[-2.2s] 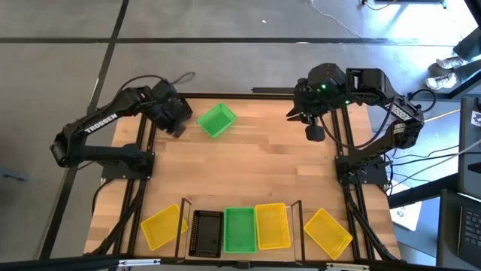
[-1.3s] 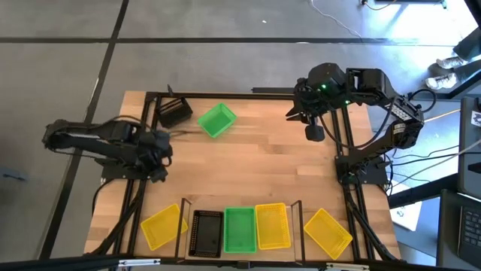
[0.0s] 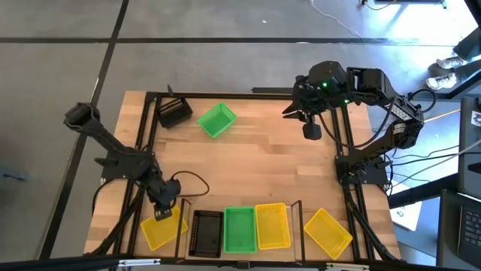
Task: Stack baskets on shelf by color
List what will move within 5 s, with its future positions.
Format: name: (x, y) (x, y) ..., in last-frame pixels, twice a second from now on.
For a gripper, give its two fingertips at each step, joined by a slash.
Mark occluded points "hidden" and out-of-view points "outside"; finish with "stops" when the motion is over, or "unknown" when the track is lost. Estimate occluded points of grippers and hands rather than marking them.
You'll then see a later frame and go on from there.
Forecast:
yellow plastic basket: (164, 227) (164, 228) (163, 230) (164, 200) (173, 163) (187, 137) (195, 122) (198, 113) (197, 112) (198, 113) (203, 114)
robot's left gripper: (166, 209)/(167, 211) (166, 211)/(167, 213) (168, 215)/(168, 215) (162, 184)/(162, 184) (168, 145)/(168, 145) (179, 122)/(179, 122) (188, 110)/(188, 110) (188, 103)/(188, 103) (187, 100)/(187, 100) (188, 102)/(188, 102) (196, 102)/(196, 102)
robot's right gripper: (283, 118)/(283, 114) (283, 118)/(283, 114) (281, 116)/(280, 112) (279, 115)/(279, 111) (276, 108)/(276, 104) (261, 103)/(261, 100) (239, 107)/(239, 104) (225, 110)/(225, 107) (211, 119)/(212, 115) (210, 114)/(211, 111) (212, 115)/(212, 111)

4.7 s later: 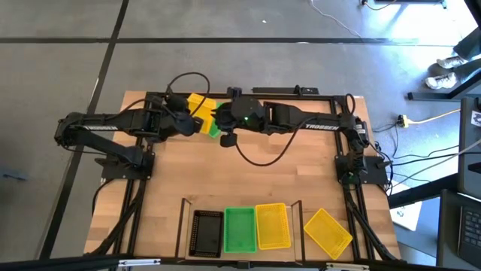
yellow plastic basket: (199, 114) (206, 114) (206, 114) (206, 114) (206, 115) (208, 117) (209, 118) (211, 120) (211, 114) (216, 114) (233, 131)
robot's left gripper: (190, 102)/(190, 102) (197, 102)/(197, 102) (198, 103)/(198, 103) (198, 103)/(198, 103) (198, 104)/(198, 104) (200, 106)/(200, 106) (200, 106)/(200, 106) (200, 112)/(203, 114) (198, 121)/(201, 125) (192, 122)/(195, 125) (180, 118)/(183, 121)
robot's right gripper: (212, 114)/(212, 111) (214, 113)/(214, 109) (214, 111)/(215, 108) (214, 110)/(214, 107) (214, 110)/(214, 107) (215, 105)/(215, 104) (215, 104)/(215, 104) (216, 105)/(216, 105) (220, 101)/(220, 101) (222, 100)/(222, 100) (237, 111)/(237, 111)

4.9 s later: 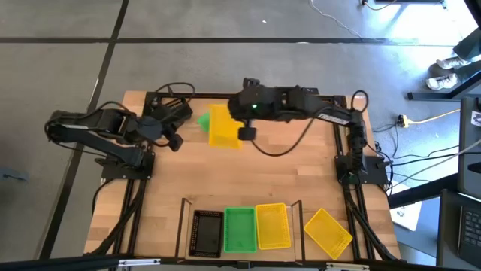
yellow plastic basket: (226, 126) (261, 153) (280, 179) (276, 198) (272, 213) (273, 219) (275, 221) (274, 222) stops
robot's right gripper: (232, 108)/(232, 108) (263, 131)/(263, 131) (279, 160)/(279, 160) (276, 171)/(276, 171) (271, 192)/(271, 192) (273, 202)/(273, 202) stops

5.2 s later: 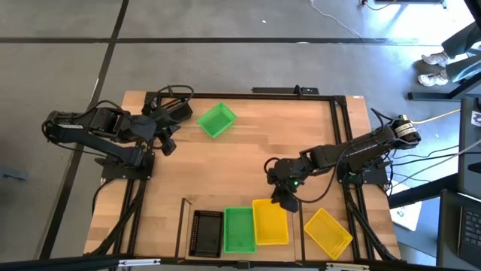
robot's left gripper: (179, 123)/(181, 126) (179, 122)/(181, 126) (179, 122)/(181, 126) (179, 122)/(181, 126) (178, 119)/(181, 123) (179, 113)/(182, 115) (177, 116)/(179, 118) (171, 118)/(173, 119) (177, 116)/(179, 118) stops
robot's right gripper: (272, 203)/(272, 201) (273, 207)/(273, 205) (271, 210)/(270, 206) (270, 214)/(269, 210) (257, 194)/(256, 190) (253, 153)/(254, 148) (261, 132)/(261, 127) (265, 118)/(266, 113) stops

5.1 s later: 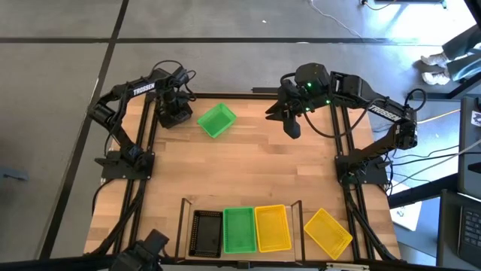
black plastic basket: (174, 112) (174, 112) (174, 112) (174, 112) (173, 111) (167, 109) (179, 117) (197, 133) (205, 146) (205, 149) (206, 152)
robot's left gripper: (176, 118)/(178, 120) (177, 119)/(179, 121) (174, 117)/(176, 119) (176, 122)/(177, 124) (173, 124)/(173, 124) (170, 115)/(170, 115) (181, 130)/(181, 130) (194, 147)/(194, 147) (200, 158)/(200, 158) (201, 161)/(201, 161) (202, 164)/(202, 164)
robot's right gripper: (266, 118)/(266, 114) (266, 118)/(266, 114) (266, 118)/(266, 114) (266, 118)/(266, 114) (265, 118)/(265, 113) (265, 116)/(265, 111) (265, 115)/(265, 110) (241, 140)/(239, 135) (222, 149)/(219, 144) (220, 152)/(217, 148) (221, 156)/(218, 152)

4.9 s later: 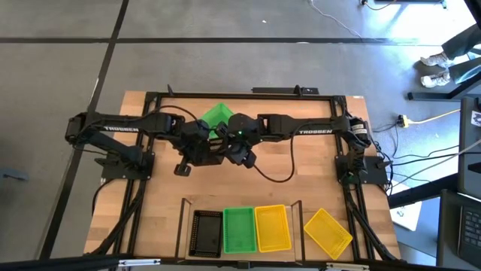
black plastic basket: (206, 151) (208, 153) (209, 155) (210, 154) (210, 154) (211, 152) (214, 152) (222, 148) (232, 141) (224, 160) (208, 193)
robot's left gripper: (202, 163)/(202, 163) (203, 164)/(203, 164) (205, 164)/(205, 164) (205, 163)/(205, 163) (206, 163)/(206, 163) (207, 160)/(207, 161) (207, 157)/(206, 161) (203, 139)/(202, 143) (192, 126)/(193, 130) (181, 123)/(181, 127) (179, 123)/(179, 127)
robot's right gripper: (221, 155)/(217, 152) (223, 158)/(221, 157) (224, 164)/(223, 164) (224, 165)/(222, 164) (223, 166)/(222, 165) (223, 164)/(223, 164) (223, 165)/(223, 164) (224, 170)/(224, 170) (225, 156)/(225, 156) (217, 168)/(217, 168) (205, 209)/(205, 208)

